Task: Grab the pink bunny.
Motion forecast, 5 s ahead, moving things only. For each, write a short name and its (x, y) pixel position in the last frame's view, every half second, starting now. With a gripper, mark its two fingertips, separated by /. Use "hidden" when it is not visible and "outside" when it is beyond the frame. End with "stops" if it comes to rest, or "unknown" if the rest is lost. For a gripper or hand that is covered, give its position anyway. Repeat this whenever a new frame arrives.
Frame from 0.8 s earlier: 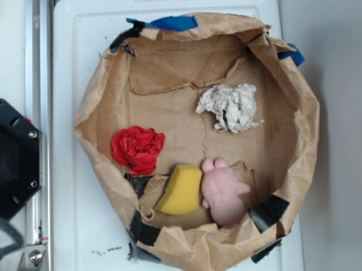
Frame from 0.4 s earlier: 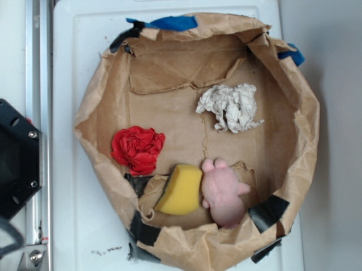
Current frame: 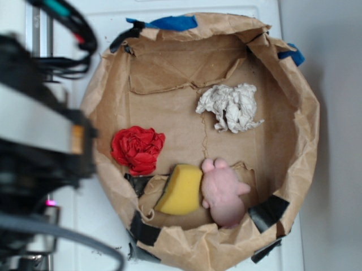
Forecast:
pink plush bunny: (223, 193) (223, 193) (223, 193) (223, 193) (223, 191) (222, 193) (222, 193) (221, 195) (220, 198) (219, 204) (219, 208)
robot's right gripper: (60, 145)/(43, 235) (85, 149)/(64, 236) (167, 148)/(142, 223) (271, 136)/(240, 189) (290, 130)/(247, 166) (273, 133)/(220, 162) (254, 171)/(201, 191) (241, 188)/(192, 212) (237, 190)/(196, 224) (231, 199)/(190, 233) (229, 206)/(192, 239)

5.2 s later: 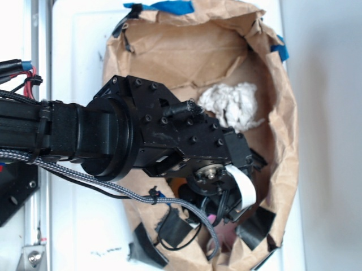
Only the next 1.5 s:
pink plush bunny: (219, 208) (219, 192) (215, 169) (206, 137)
yellow sponge: (180, 187) (180, 181) (183, 178) (188, 178)
robot's right gripper: (227, 208)/(193, 238) (223, 199)/(197, 225) (225, 171)/(197, 202) (209, 131)/(185, 171)

